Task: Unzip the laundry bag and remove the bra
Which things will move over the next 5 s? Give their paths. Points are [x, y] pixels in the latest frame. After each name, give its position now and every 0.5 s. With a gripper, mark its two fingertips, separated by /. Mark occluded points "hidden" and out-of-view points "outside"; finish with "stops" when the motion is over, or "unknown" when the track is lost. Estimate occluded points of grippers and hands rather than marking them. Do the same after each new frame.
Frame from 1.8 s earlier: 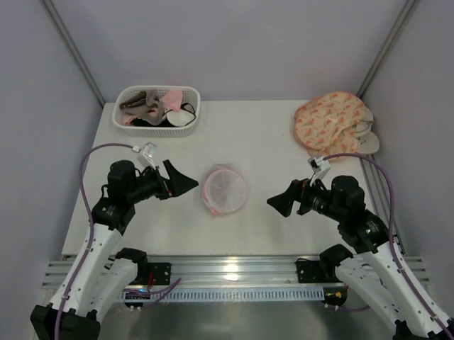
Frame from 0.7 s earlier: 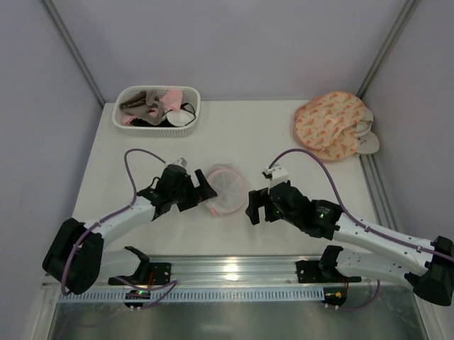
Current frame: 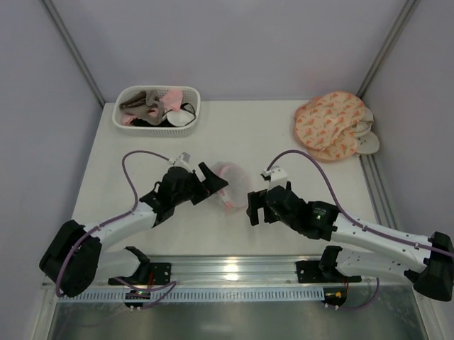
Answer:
white mesh laundry bag with pink trim: [231, 186] [235, 184] [238, 183] [239, 182] [239, 181] [240, 179] [241, 177] [245, 182] [249, 191] stops
robot's left gripper: [212, 192]/[227, 182] [219, 203]/[232, 193] [218, 200]/[232, 190] [235, 196]/[239, 194] [233, 197]/[237, 195] [230, 196]/[244, 188] [245, 188]/[247, 187] [247, 190]/[247, 190] [252, 199]/[252, 199] [254, 196]/[254, 196] [251, 200]/[251, 200]
robot's right gripper: [248, 211]/[272, 203] [251, 210]/[275, 203] [254, 208]/[279, 202] [258, 208]/[283, 203] [259, 214]/[283, 210] [257, 216]/[280, 211] [258, 215]/[282, 211] [266, 212]/[273, 211] [255, 211]/[264, 209] [256, 210]/[267, 207] [258, 208]/[268, 205]

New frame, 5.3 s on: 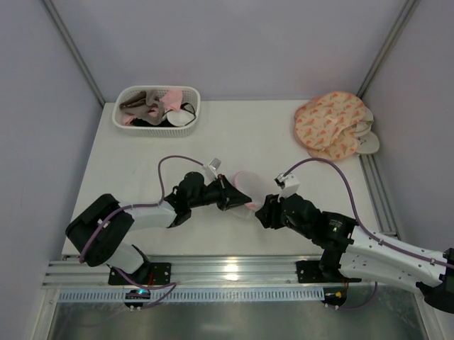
white mesh laundry bag with pink trim: [251, 195] [252, 194] [251, 194] [250, 196] [247, 196] [254, 193] [272, 190] [281, 191] [277, 195] [267, 196] [257, 192]
robot's left gripper: [251, 199]/[251, 199] [251, 198]/[251, 197] [250, 198]/[250, 198] [247, 204]/[247, 204] [242, 201]/[242, 201] [248, 195]/[250, 195] [252, 170]/[264, 165] [251, 203]/[267, 196] [258, 199]/[259, 199] [250, 195]/[250, 195] [241, 190]/[241, 190]
robot's right gripper: [256, 213]/[265, 211] [259, 216]/[268, 214] [259, 210]/[265, 209] [266, 206]/[267, 206] [273, 212]/[274, 212] [281, 209]/[281, 209] [283, 206]/[284, 206] [266, 208]/[266, 208] [263, 210]/[264, 210] [263, 216]/[263, 216] [271, 217]/[272, 217]

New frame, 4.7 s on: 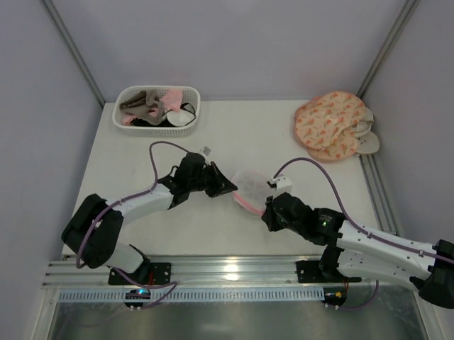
white mesh laundry bag with pink trim: [255, 194] [258, 191] [257, 192] [255, 201] [256, 207] [249, 202] [253, 191] [260, 188] [260, 195] [260, 198] [251, 194]
robot's left gripper: [236, 188]/[236, 188] [239, 189]/[239, 189] [229, 182]/[245, 177] [235, 211]/[252, 201] [242, 203]/[242, 203] [234, 195]/[234, 195] [248, 188]/[248, 188] [231, 178]/[249, 175] [236, 200]/[254, 192] [249, 198]/[249, 198] [239, 191]/[239, 191]
robot's right gripper: [263, 217]/[264, 217] [275, 214]/[276, 214] [272, 212]/[272, 212] [245, 222]/[246, 221] [245, 221]/[245, 221] [255, 225]/[256, 225] [275, 212]/[275, 212] [272, 209]/[272, 209] [249, 215]/[249, 214] [249, 215]/[249, 215] [266, 220]/[267, 220]

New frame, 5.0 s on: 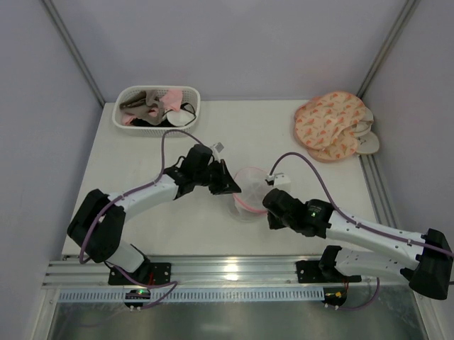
white mesh laundry bag with pink trim: [250, 194] [254, 191] [256, 194] [257, 195] [258, 195] [255, 197] [253, 198] [253, 197] [265, 195] [267, 193] [269, 194]
robot's left gripper: [240, 190]/[240, 190] [248, 189]/[249, 189] [227, 189]/[244, 185] [219, 197]/[238, 192] [232, 188]/[246, 183] [236, 194]/[236, 194] [239, 187]/[239, 187] [241, 186]/[241, 186] [237, 188]/[246, 181] [235, 190]/[247, 181] [235, 179]/[253, 175]
robot's right gripper: [270, 218]/[270, 218] [286, 205]/[287, 205] [278, 204]/[304, 204] [266, 188]/[293, 187] [260, 187]/[286, 185] [256, 189]/[281, 187] [239, 197]/[262, 193] [245, 195]/[245, 195] [259, 195]/[259, 195] [270, 192]/[271, 192] [269, 201]/[269, 200]

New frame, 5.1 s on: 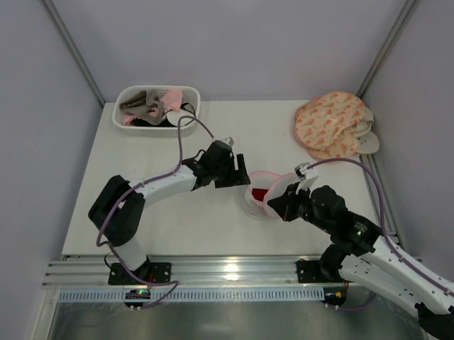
white mesh laundry bag with pink trim: [270, 195] [262, 192] [254, 190] [251, 192] [255, 198] [257, 198] [257, 199] [254, 200] [245, 200] [238, 196] [240, 195]
red lace bra: [262, 196] [254, 190] [246, 184] [239, 180] [241, 187] [241, 188] [242, 189] [239, 190] [235, 189] [230, 188] [234, 184]
robot's left gripper: [233, 184]/[250, 182] [241, 190]/[241, 190] [228, 178]/[228, 178] [217, 169]/[217, 169] [217, 190]/[217, 190] [220, 188]/[220, 188] [220, 187]/[220, 187] [222, 187]/[222, 187] [222, 188]/[222, 188] [221, 190]/[221, 190] [225, 189]/[225, 189]
robot's right gripper: [269, 202]/[269, 201] [272, 203]/[272, 203] [275, 209]/[275, 209] [280, 212]/[294, 210] [255, 202]/[273, 199] [241, 185]/[255, 182] [253, 183]/[265, 181] [248, 190]/[249, 190] [237, 190]/[238, 190] [227, 185]/[227, 185] [243, 183]/[242, 183]

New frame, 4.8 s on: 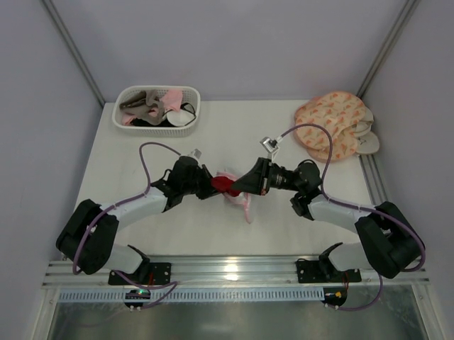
white mesh laundry bag with pink trim: [235, 194] [252, 196] [258, 197] [258, 207] [255, 219] [254, 222] stops
red lace bra: [228, 187] [247, 179] [261, 175] [258, 163] [251, 148] [231, 136] [226, 170] [224, 199] [219, 192] [197, 122] [168, 67]
robot's left gripper: [224, 189]/[224, 189] [230, 188]/[230, 188] [230, 194]/[230, 194] [218, 214]/[218, 214] [214, 204]/[217, 203] [196, 184]/[215, 179] [189, 168]/[210, 174] [228, 180]/[230, 185] [224, 175]/[224, 176] [191, 102]/[191, 102] [153, 48]/[154, 48]
robot's right gripper: [230, 186]/[230, 186] [264, 173]/[264, 173] [283, 166]/[284, 166] [317, 152]/[318, 152] [282, 141]/[282, 141] [238, 118]/[238, 117] [230, 153]/[230, 152] [226, 179]/[226, 178] [222, 176]/[231, 161] [253, 163]/[273, 150] [257, 193]/[277, 184]

